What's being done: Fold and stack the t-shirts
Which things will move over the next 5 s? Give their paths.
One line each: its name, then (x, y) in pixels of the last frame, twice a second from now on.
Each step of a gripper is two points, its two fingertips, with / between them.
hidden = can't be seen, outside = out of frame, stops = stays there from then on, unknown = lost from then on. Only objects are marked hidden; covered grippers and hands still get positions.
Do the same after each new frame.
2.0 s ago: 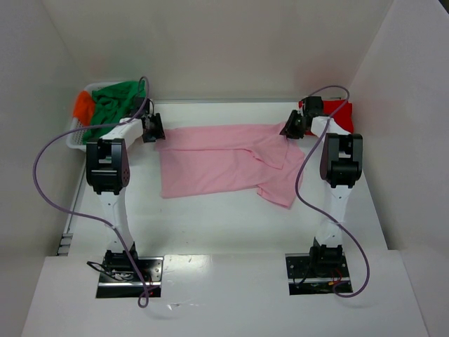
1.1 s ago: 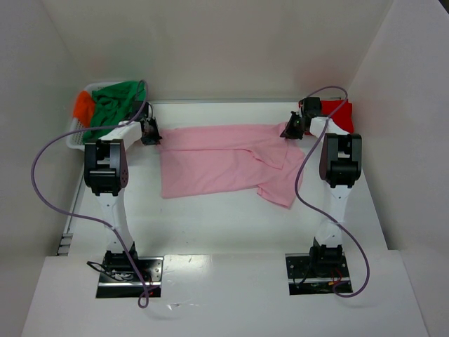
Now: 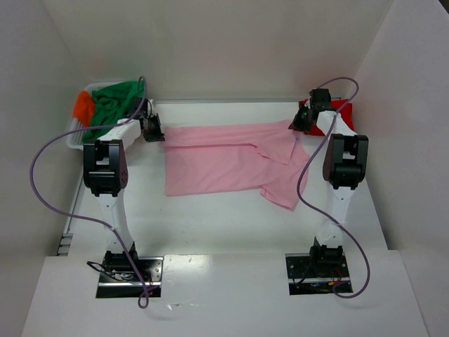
pink t-shirt: (237, 159) (238, 159) (240, 160) (241, 161) (241, 161) (242, 161) (242, 161) (243, 161) stops
robot's left gripper: (163, 139)/(163, 139) (168, 140)/(168, 140) (169, 141)/(169, 141) (169, 141)/(169, 141) (170, 141)/(170, 141) (170, 141)/(170, 141) (172, 141)/(172, 141) (173, 143)/(175, 143) (174, 148)/(174, 148) stops
robot's right gripper: (290, 128)/(290, 128) (290, 127)/(290, 127) (293, 129)/(293, 129) (297, 130)/(301, 132) (292, 141)/(295, 142) (297, 137)/(297, 137) (300, 136)/(302, 137) (294, 140)/(302, 144) (297, 150)/(297, 150) (305, 142)/(305, 142) (307, 142)/(309, 143)

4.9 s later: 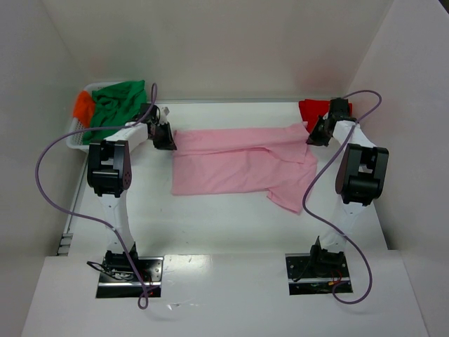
pink t-shirt: (246, 162) (246, 162) (246, 162) (246, 162) (240, 161) (231, 159) (227, 158) stops
robot's left gripper: (174, 149)/(176, 148) (169, 136)/(179, 134) (182, 116)/(182, 116) (188, 133)/(188, 133) (181, 136)/(181, 136) (168, 132)/(168, 132) (160, 130)/(160, 130) (161, 126)/(167, 124) (159, 113)/(178, 110) (164, 160)/(182, 155) (168, 165)/(185, 159)
robot's right gripper: (308, 142)/(308, 142) (305, 130)/(315, 136) (301, 124)/(301, 124) (292, 130)/(292, 130) (291, 130)/(291, 130) (279, 130)/(280, 130) (285, 130)/(285, 130) (283, 112)/(284, 113) (280, 121)/(297, 127) (279, 161)/(296, 172) (280, 163)/(290, 169)

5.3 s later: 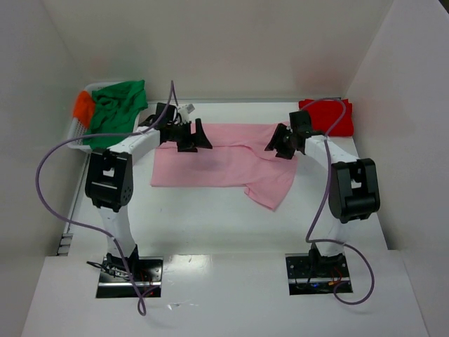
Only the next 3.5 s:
robot's left gripper: (198, 150)/(211, 147) (197, 145)/(211, 141) (191, 143)/(204, 139) stops
robot's right gripper: (266, 149)/(275, 155) (249, 155)/(258, 159) (253, 146)/(261, 148) (257, 148)/(258, 148) (253, 152)/(257, 153) (253, 154)/(267, 158) (264, 163)/(277, 167) (272, 165)/(278, 166)

